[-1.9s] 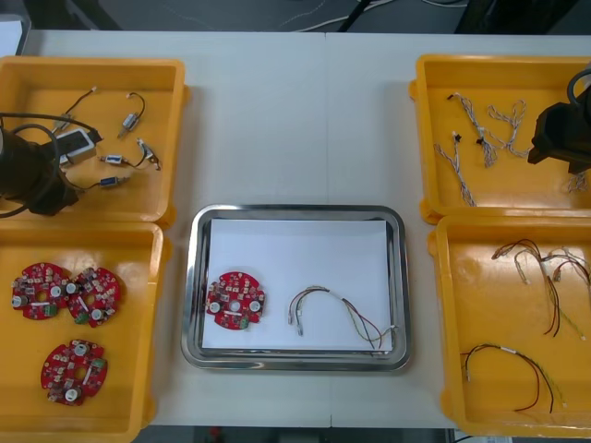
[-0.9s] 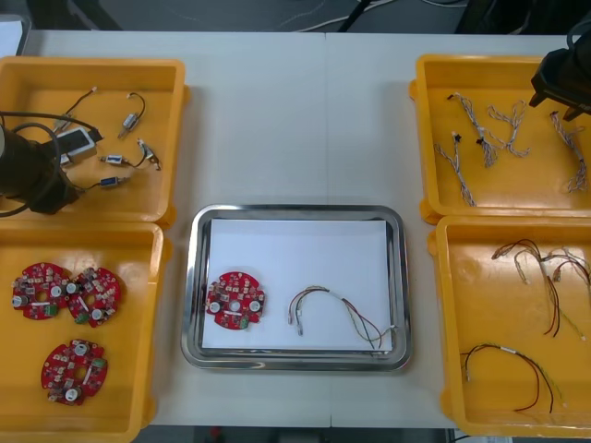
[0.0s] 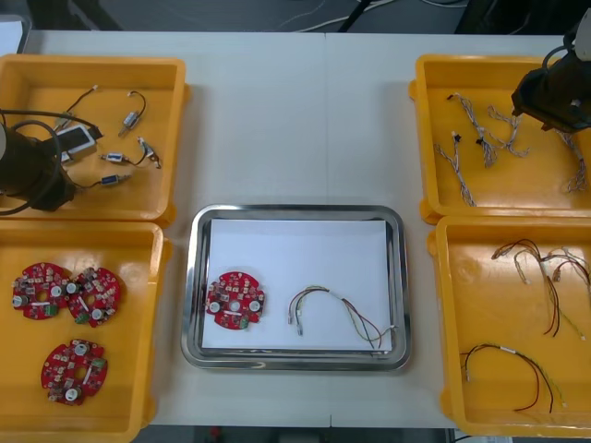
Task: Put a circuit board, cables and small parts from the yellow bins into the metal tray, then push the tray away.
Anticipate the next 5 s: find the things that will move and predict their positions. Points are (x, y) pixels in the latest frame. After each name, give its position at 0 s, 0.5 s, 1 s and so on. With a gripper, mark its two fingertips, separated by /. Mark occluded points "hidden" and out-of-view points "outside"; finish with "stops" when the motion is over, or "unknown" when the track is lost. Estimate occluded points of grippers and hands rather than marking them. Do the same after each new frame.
twisted white cable: (510, 129) (510, 129) (510, 129) (510, 129) (510, 130) (509, 131) (507, 126) (507, 115) (520, 110) (541, 111) (561, 112)
right gripper: (514, 114)/(544, 130) (505, 128)/(534, 142) (501, 129)/(529, 143) (500, 127)/(526, 142) (507, 131)/(518, 138) (511, 133)/(515, 136) (509, 128)/(514, 130) (512, 113)/(517, 116) (528, 106)/(532, 109) (551, 107)/(556, 110) (575, 106)/(580, 108)

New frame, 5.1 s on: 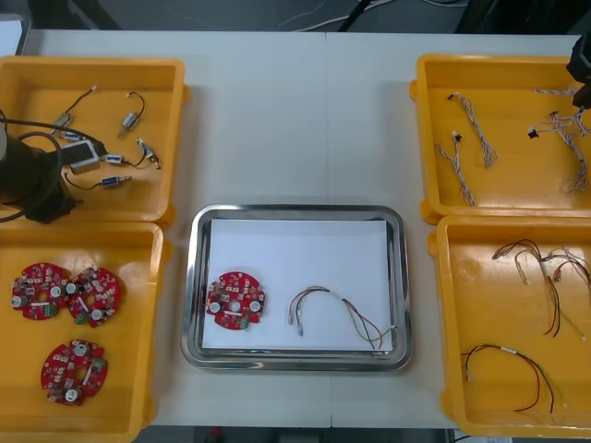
twisted white cable: (565, 113) (562, 128) (559, 143) (547, 167) (524, 201) (507, 225) (495, 242) (484, 259) stops
small silver solenoid with lead: (61, 200) (60, 200) (59, 199) (50, 193) (39, 190) hidden hidden hidden (223, 253) stops
left gripper: (64, 197)/(63, 207) (63, 195)/(62, 205) (61, 193)/(62, 204) (51, 186)/(54, 197) (40, 180)/(45, 190) (73, 191)/(79, 199) (134, 211)/(140, 219) (195, 232)/(202, 239) (221, 241)/(228, 247) (225, 246)/(232, 253) (225, 248)/(233, 255)
right gripper: (580, 105)/(585, 108) (577, 123)/(581, 125) (574, 140)/(578, 143) (560, 164)/(564, 167) (538, 198)/(542, 201) (522, 222)/(527, 225) (510, 239)/(515, 242) (498, 256)/(503, 260) stops

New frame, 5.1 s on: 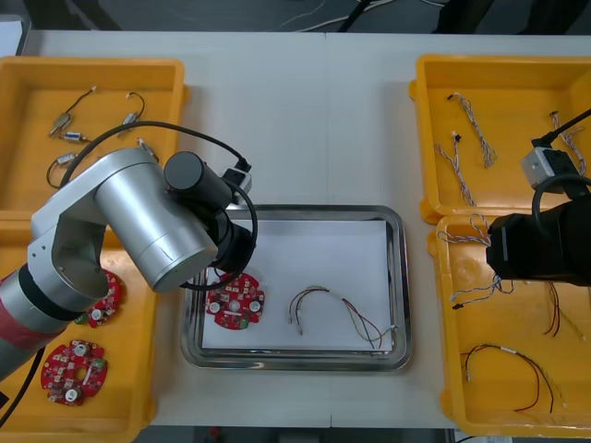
twisted white cable: (481, 262) (481, 262) (481, 262) (481, 262) (481, 263) (460, 272) (426, 275) (390, 266) (359, 249) (343, 257) (336, 267)
left gripper: (225, 248)/(233, 255) (224, 246)/(232, 253) (221, 243)/(235, 256) (219, 239)/(238, 256) (201, 219)/(216, 238) (143, 177)/(153, 199) (91, 156)/(98, 180) (65, 155)/(72, 178) (89, 159)/(94, 181) (96, 162)/(100, 183) (91, 162)/(94, 182)
right gripper: (496, 259)/(501, 263) (496, 259)/(501, 263) (496, 259)/(501, 263) (496, 259)/(501, 263) (495, 260)/(499, 264) (472, 269)/(476, 272) (435, 269)/(439, 273) (396, 258)/(400, 261) (360, 242)/(364, 245) (341, 250)/(346, 252) (332, 261)/(338, 264)

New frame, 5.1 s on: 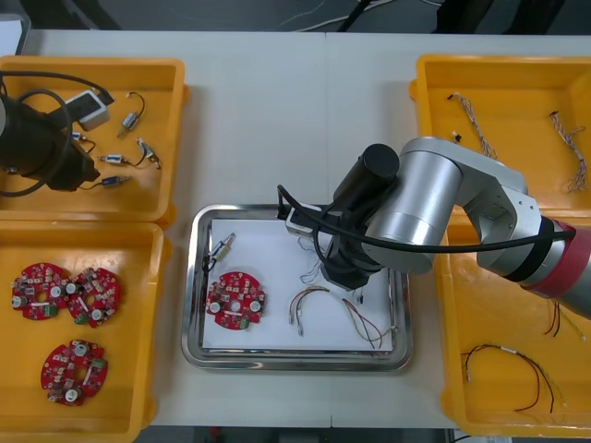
small blue solenoid with lead: (106, 182) (106, 182) (106, 182) (106, 182) (106, 182) (108, 184) (109, 185) (104, 189) (88, 188) (73, 179) (61, 177)
left gripper: (90, 162)/(93, 182) (104, 164)/(106, 184) (113, 173)/(113, 192) (111, 175)/(111, 193) (112, 176)/(112, 194) (112, 178)/(113, 193) (112, 180)/(114, 192) (105, 183)/(109, 193) (89, 182)/(95, 191) (75, 173)/(81, 183) (65, 170)/(70, 180)
right gripper: (331, 263)/(336, 266) (326, 259)/(348, 273) (344, 238)/(368, 254) (357, 210)/(379, 230) (367, 172)/(375, 200) (421, 165)/(422, 194) (476, 157)/(469, 187) (529, 159)/(515, 189) (573, 179)/(556, 211) (589, 202)/(577, 234) (589, 214)/(579, 246)

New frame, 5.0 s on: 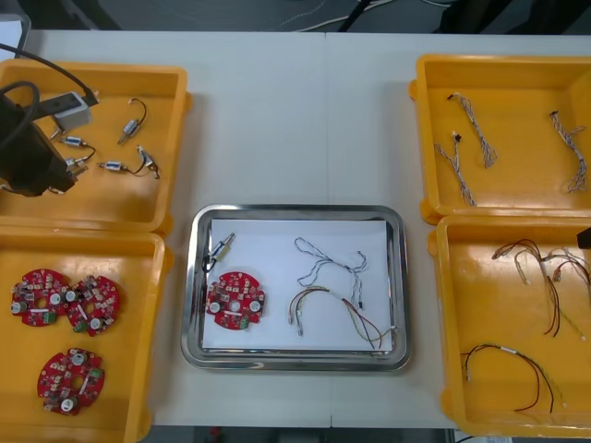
small blue solenoid with lead: (61, 177) (53, 174) hidden hidden hidden hidden hidden hidden (259, 251) stops
left gripper: (65, 170)/(70, 180) (58, 166)/(64, 176) (105, 185)/(112, 194) (153, 203)/(160, 212) (189, 221)/(197, 230) (218, 239)/(226, 247) (248, 258)/(255, 265) (254, 247)/(262, 254) (261, 242)/(269, 248) (260, 243)/(270, 248) (257, 246)/(266, 250)

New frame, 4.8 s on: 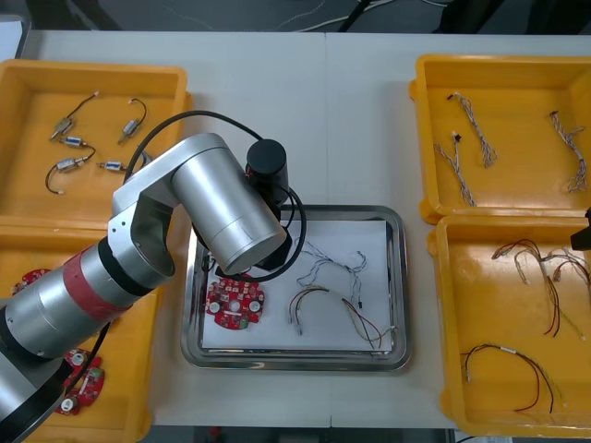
left gripper: (258, 246)/(267, 250) (256, 247)/(265, 251) (254, 247)/(265, 251) (250, 244)/(266, 251) (245, 237)/(265, 249) (206, 209)/(221, 229) (115, 172)/(119, 200) (54, 175)/(61, 201) (45, 182)/(52, 206) stops
right gripper: (588, 217)/(573, 247) (588, 217)/(573, 247) (588, 217)/(573, 247) (588, 217)/(573, 247) (588, 217)/(573, 247) (588, 217)/(573, 247) (578, 221)/(562, 252) (525, 234)/(515, 263) (441, 252)/(443, 278) (387, 286)/(395, 310) (334, 320)/(346, 342)

